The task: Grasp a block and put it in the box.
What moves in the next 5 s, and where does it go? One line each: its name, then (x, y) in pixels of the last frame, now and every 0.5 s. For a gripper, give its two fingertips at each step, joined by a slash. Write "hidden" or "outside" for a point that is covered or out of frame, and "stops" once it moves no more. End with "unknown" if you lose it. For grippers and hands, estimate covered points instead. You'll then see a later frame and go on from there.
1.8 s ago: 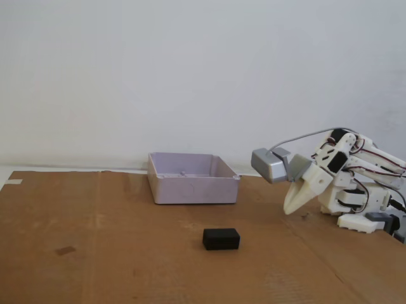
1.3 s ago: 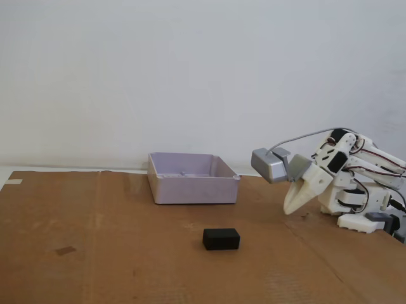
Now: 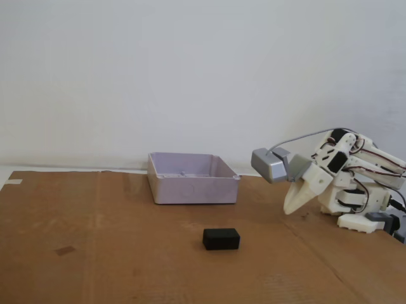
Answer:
gripper: (286, 212)/(286, 212) (286, 212)/(286, 212) (281, 209)/(281, 209) (274, 205)/(274, 205) (264, 184)/(264, 184) (264, 182)/(264, 182) (254, 192)/(254, 192) (240, 205)/(240, 205) (228, 214)/(228, 214) (224, 221)/(224, 221) (224, 222)/(223, 221)

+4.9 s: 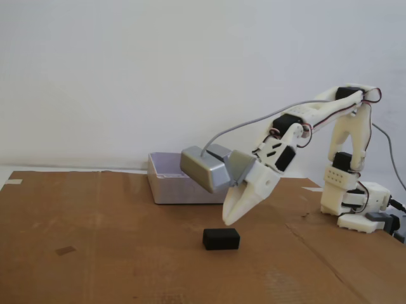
gripper: (224, 221)/(224, 221) (223, 223)/(208, 212) (224, 229)/(201, 213) (225, 235)/(202, 219) (225, 236)/(202, 219) (223, 241)/(198, 225) (223, 241)/(198, 225) (225, 251)/(199, 237) (225, 251)/(199, 237) (222, 250)/(210, 243) (222, 250)/(211, 243)

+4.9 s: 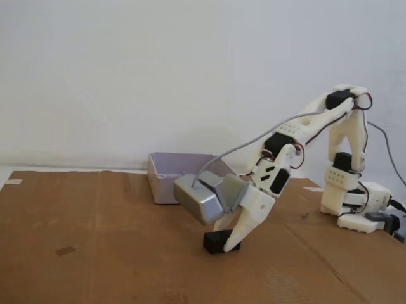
black block: (221, 241) (215, 221) (203, 182) (191, 148) (195, 149) (201, 148) (201, 157) (198, 169) (199, 179) stops
gripper: (222, 250)/(211, 243) (220, 239)/(208, 231) (201, 189)/(192, 177) (186, 150)/(180, 138) (189, 149)/(183, 138) (195, 149)/(190, 140) (196, 159)/(190, 149) (193, 173)/(186, 164) (194, 182)/(187, 174) stops

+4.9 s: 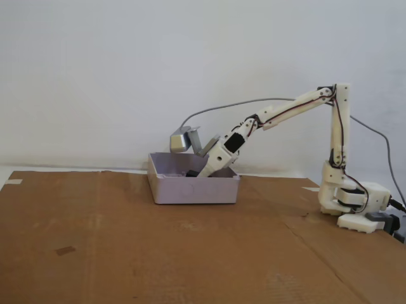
gripper: (193, 182)/(186, 173) (193, 182)/(186, 173) (193, 182)/(182, 168) (191, 182)/(180, 167) (188, 155)/(178, 139) (194, 137)/(188, 121) (216, 127)/(212, 111) (236, 132)/(233, 116) (244, 144)/(242, 128) (247, 152)/(246, 136) (251, 155)/(249, 139)

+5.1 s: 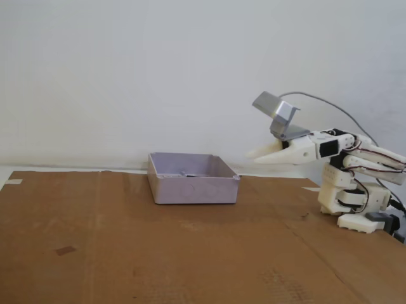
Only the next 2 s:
gripper: (252, 160)/(250, 144) (258, 180)/(255, 173) (269, 198)/(269, 198) (281, 210)/(281, 210) (286, 213)/(286, 213)

